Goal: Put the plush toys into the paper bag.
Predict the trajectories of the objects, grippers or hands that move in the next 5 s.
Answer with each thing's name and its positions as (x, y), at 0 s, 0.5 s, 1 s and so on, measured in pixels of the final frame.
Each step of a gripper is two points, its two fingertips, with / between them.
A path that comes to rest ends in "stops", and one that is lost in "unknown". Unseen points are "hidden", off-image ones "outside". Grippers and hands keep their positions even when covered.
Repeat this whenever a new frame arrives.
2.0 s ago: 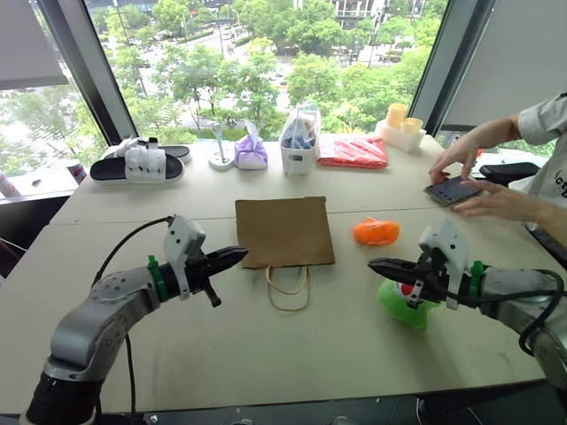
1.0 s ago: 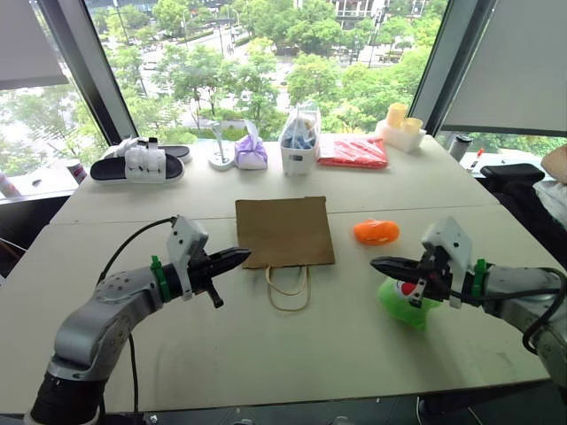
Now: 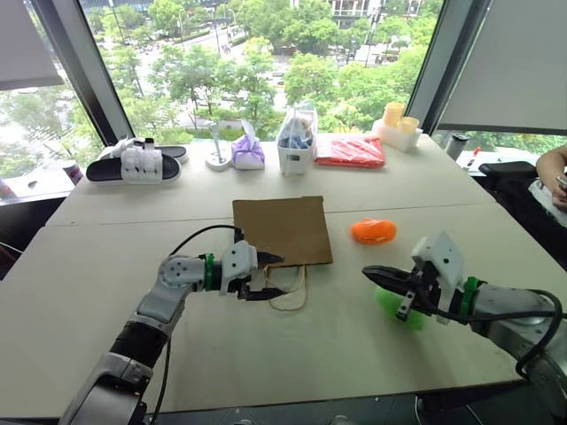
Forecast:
green plush toy: (403, 302) (400, 296) (400, 296) (400, 296) (402, 295) (403, 295) (371, 267) hidden (269, 251) stops
left gripper: (285, 259)/(288, 292) (291, 216)/(294, 219) (291, 179)/(294, 182) (276, 134)/(279, 136) (295, 187)/(297, 190) (303, 199)/(305, 202) (301, 187)/(303, 189) (305, 185)/(307, 187) (302, 186)/(304, 189) (290, 187)/(291, 190) (289, 189)/(290, 192)
right gripper: (361, 271)/(363, 268) (315, 275)/(317, 273) (282, 256)/(285, 253) (285, 259)/(289, 257) (335, 281)/(349, 272) (384, 312)/(413, 294) (365, 276)/(378, 266) (296, 254)/(306, 246) (269, 248)/(288, 230) (313, 230)/(343, 208) (347, 231)/(370, 218)

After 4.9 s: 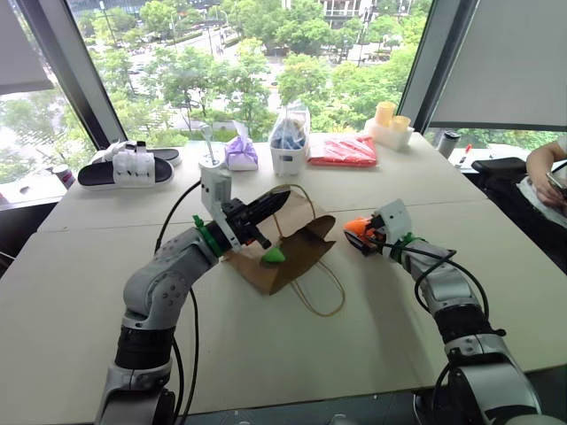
brown paper bag: (280, 241) (281, 239) (279, 239) (278, 238) (277, 238) (277, 239) (282, 239) (298, 238) (303, 241) (298, 242) (296, 241)
green plush toy: (269, 250) (271, 249) (270, 248) (271, 247) (269, 248) (267, 249) (271, 248) (294, 245) (302, 248) stops
orange plush toy: (366, 230) (371, 233) (335, 246) hidden hidden (289, 239) (293, 237) (306, 227) (310, 227) (308, 229) (305, 228)
left gripper: (289, 189)/(291, 192) (287, 188)/(289, 191) (290, 183)/(292, 186) (295, 180)/(297, 183) (292, 182)/(294, 185) (290, 185)/(291, 188) (289, 183)/(291, 185) (284, 167)/(286, 169) (280, 174)/(288, 178) (256, 188)/(275, 196) (244, 208)/(266, 219)
right gripper: (344, 231)/(369, 217) (359, 232)/(374, 223) (325, 244)/(339, 235) (287, 240)/(300, 230) (299, 248)/(320, 230) (314, 270)/(340, 248) (322, 265)/(329, 260) (344, 212)/(348, 209) (349, 198)/(355, 193) (358, 174)/(383, 161) (375, 185)/(410, 173)

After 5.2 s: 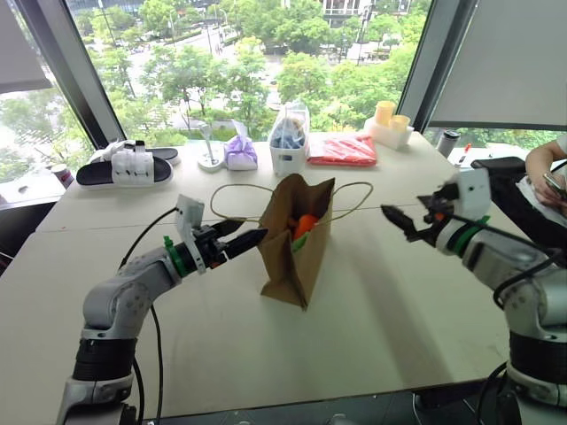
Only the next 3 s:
brown paper bag: (296, 241) (295, 241) (298, 241) (302, 240) (313, 236) (319, 225) (312, 233)
left gripper: (245, 220)/(268, 231) (249, 236)/(265, 252) (273, 244)/(292, 265) (290, 246)/(309, 264) (294, 242)/(298, 244) (286, 226)/(288, 228) (273, 239)/(276, 243)
right gripper: (381, 206)/(416, 197) (331, 236)/(346, 229) (319, 240)/(322, 238) (313, 242)/(316, 240) (326, 245)/(328, 242) (375, 240)/(377, 237) (390, 244)/(392, 242)

